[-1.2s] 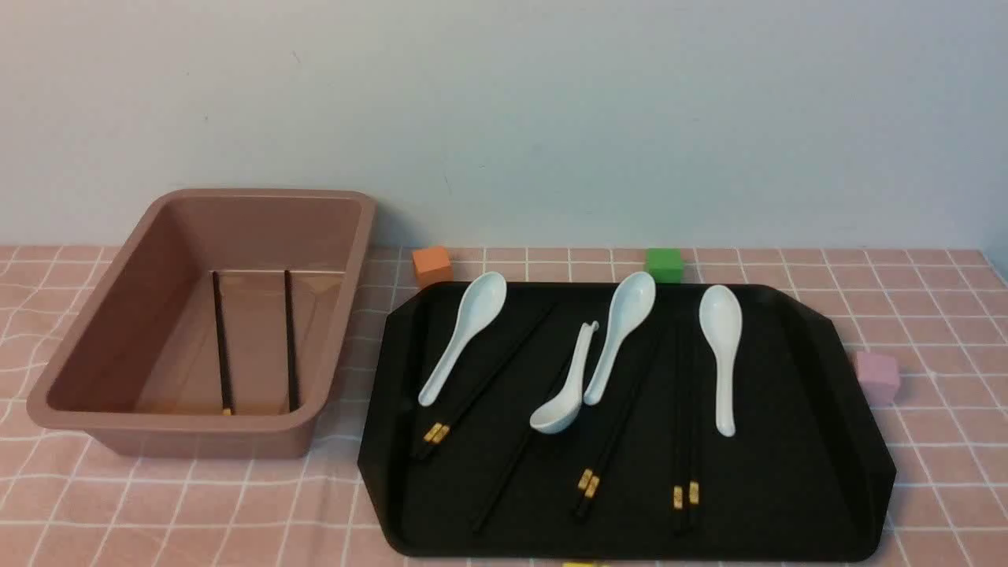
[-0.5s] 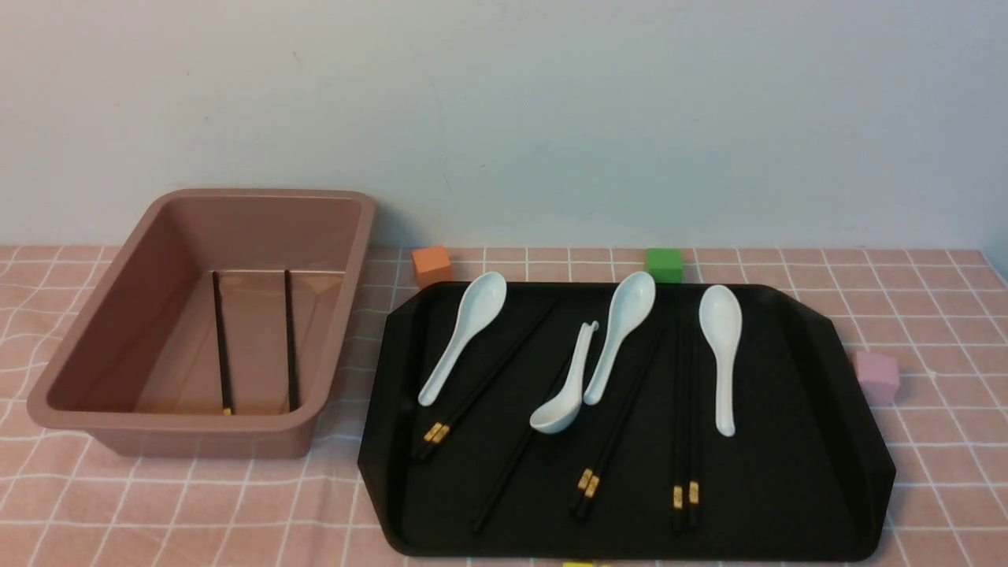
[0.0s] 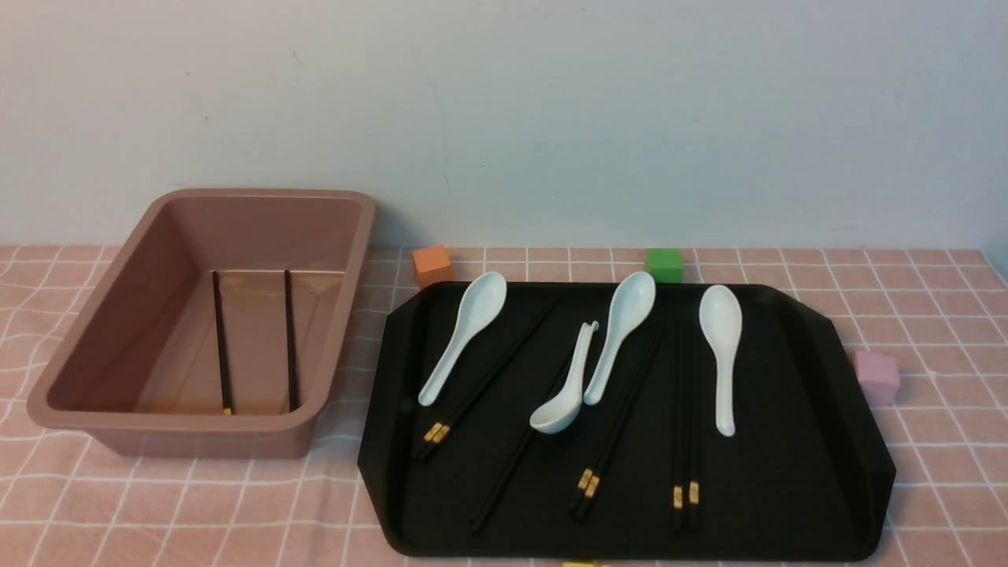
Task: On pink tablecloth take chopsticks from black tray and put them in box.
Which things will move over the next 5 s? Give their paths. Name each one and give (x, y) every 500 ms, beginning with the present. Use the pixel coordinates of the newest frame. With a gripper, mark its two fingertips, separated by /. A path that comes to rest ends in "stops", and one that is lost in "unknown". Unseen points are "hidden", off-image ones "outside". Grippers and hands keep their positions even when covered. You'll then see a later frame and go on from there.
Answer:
black chopstick with gold band: (679, 425) (679, 425) (679, 425) (679, 425) (679, 425) (679, 425) (680, 426) (707, 382) (482, 275) (270, 246) (252, 310)
black chopstick with gold band: (695, 424) (695, 424) (695, 424) (695, 424) (695, 424) (695, 424) (692, 425) (716, 381) (488, 274) (274, 244) (225, 310)
robot's right gripper: outside outside (999, 505)/outside (693, 484)/(729, 483) (655, 479)/(715, 482) (663, 482)/(713, 485) (680, 482)/(699, 483) (715, 458)/(737, 459) (535, 304)/(557, 302) (238, 312)/(259, 308) (258, 327)/(292, 320)

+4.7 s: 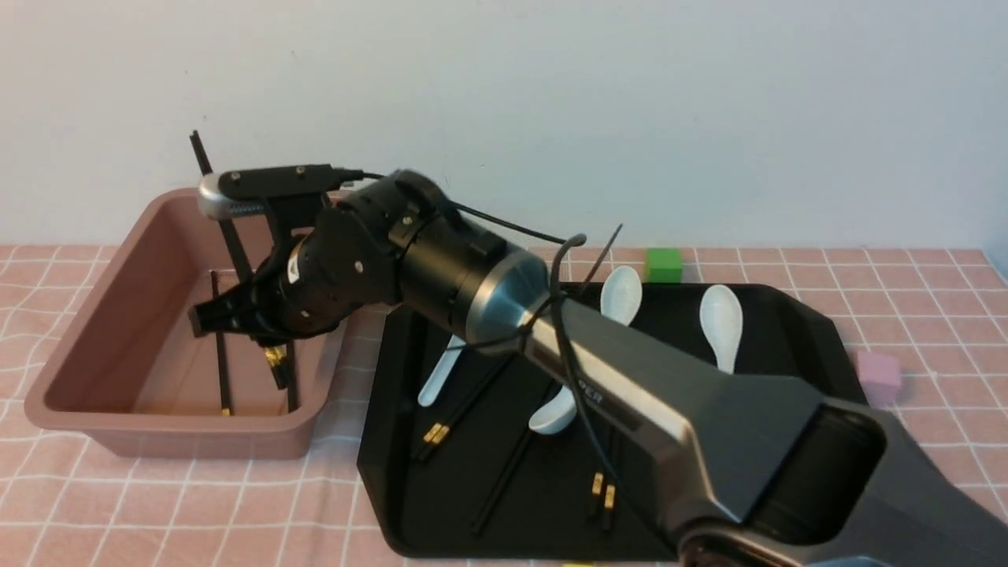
black chopstick with gold band: (236, 261) (263, 342) stops
black chopstick with gold band: (241, 258) (214, 345) stops
robot's right gripper: (253, 328)/(272, 324) (247, 286)/(297, 276) (344, 67)/(351, 64) (682, 166)/(682, 166) (917, 374)/(917, 373) outside outside stops

